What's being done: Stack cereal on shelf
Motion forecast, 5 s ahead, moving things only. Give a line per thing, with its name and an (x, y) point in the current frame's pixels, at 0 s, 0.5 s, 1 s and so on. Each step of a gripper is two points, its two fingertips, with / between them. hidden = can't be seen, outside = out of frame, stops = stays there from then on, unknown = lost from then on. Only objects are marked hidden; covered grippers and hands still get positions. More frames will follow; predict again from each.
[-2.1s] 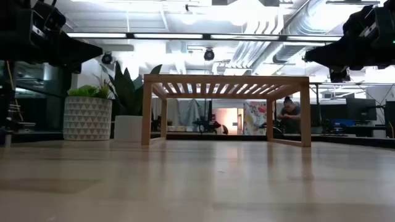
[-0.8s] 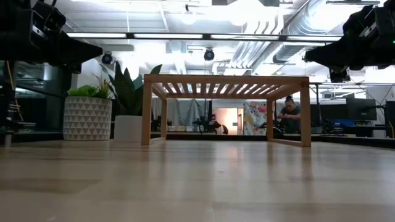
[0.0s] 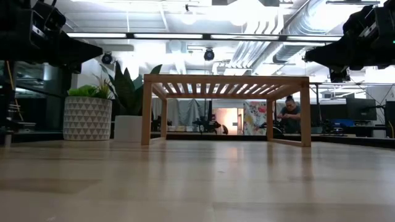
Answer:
robot's left gripper: (102, 52)/(102, 52) (102, 52)/(102, 52) (102, 52)/(102, 52) (102, 52)/(102, 52) (102, 52)/(102, 52) (102, 52)/(102, 52) (102, 52)/(102, 52) (102, 52)/(102, 52) (102, 52)/(102, 52) (104, 16)/(102, 13) outside

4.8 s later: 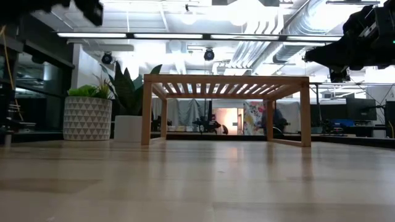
green Apple Jacks cereal box: hidden hidden hidden hidden hidden hidden (2, 88) (16, 102) stops
robot's left gripper: outside outside outside outside outside outside outside outside outside outside (31, 24)/(33, 17)

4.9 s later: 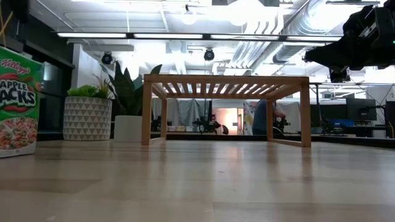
green Apple Jacks cereal box: (16, 102) (16, 102) (16, 102) (16, 102) (16, 102) (16, 102) (16, 102) (16, 102) (17, 102) (18, 102) (67, 79)
robot's left gripper: (27, 24)/(23, 16) (3, 18)/(14, 8) (9, 19)/(20, 9) (10, 33)/(25, 28) (10, 40)/(32, 33) outside/(17, 44) outside/(29, 55) outside/(24, 74) outside/(28, 74) (1, 75)/(22, 74) (44, 47)/(56, 41)

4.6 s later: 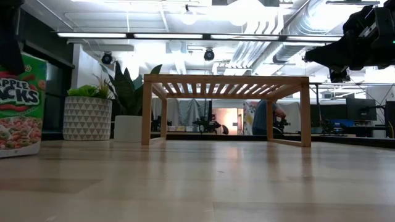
green Apple Jacks cereal box: (18, 102) (79, 73) (140, 44) (175, 32) (171, 47) (167, 61) (167, 62) (166, 61) (170, 64) (174, 65) (176, 65)
robot's left gripper: (3, 75)/(22, 74) (67, 29)/(79, 21) outside (168, 34)/(176, 32) (168, 53)/(176, 51) (162, 56)/(170, 55) (161, 56)/(169, 55) (160, 56)/(169, 55) (165, 63)/(173, 62) (169, 63)/(178, 61) (172, 61)/(180, 60)

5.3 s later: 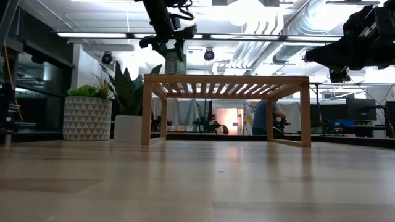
robot's left gripper: (171, 62)/(181, 60) (170, 62)/(184, 60) (168, 55)/(183, 52) (165, 34)/(179, 29) (170, 30)/(183, 25) stops

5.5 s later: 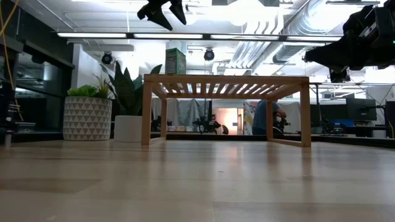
robot's left gripper: (171, 29)/(184, 24) (171, 29)/(184, 24) (171, 29)/(183, 25) (170, 29)/(183, 25) (167, 29)/(179, 26) (170, 29)/(178, 20) (174, 55)/(174, 55) (183, 61)/(183, 61) (177, 65)/(177, 65) (171, 60)/(171, 60) (173, 60)/(173, 60)

